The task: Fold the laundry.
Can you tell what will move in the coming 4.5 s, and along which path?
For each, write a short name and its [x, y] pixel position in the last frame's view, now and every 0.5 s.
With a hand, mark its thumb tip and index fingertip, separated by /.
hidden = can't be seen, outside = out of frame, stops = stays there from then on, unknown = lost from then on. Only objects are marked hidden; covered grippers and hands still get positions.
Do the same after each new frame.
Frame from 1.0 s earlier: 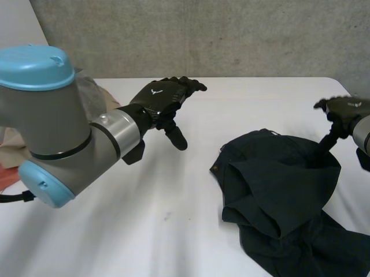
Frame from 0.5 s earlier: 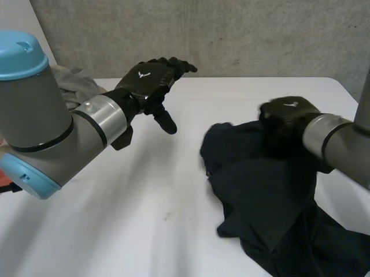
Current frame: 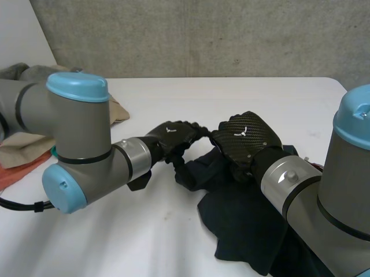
dark navy shorts: [266, 211] [264, 211] [260, 211] [155, 75] [184, 158] [184, 157] [184, 156] [183, 143] [184, 135] [188, 130]
left robot hand: [191, 185]/[212, 140] [174, 173]/[194, 132] [190, 169]/[198, 156] outside [193, 170]/[223, 124] [129, 191]/[145, 161] [112, 186]/[121, 174] [100, 109]/[108, 96] [103, 102]/[111, 89] [115, 143]/[123, 130]
right robot hand: [235, 175]/[215, 148] [232, 170]/[215, 144] [224, 174]/[205, 137] [280, 135]/[270, 72] [281, 175]/[267, 130] [260, 211]/[244, 188] [252, 199]/[240, 184] [269, 129]/[258, 118] [268, 121]/[257, 110] [253, 154]/[243, 141]

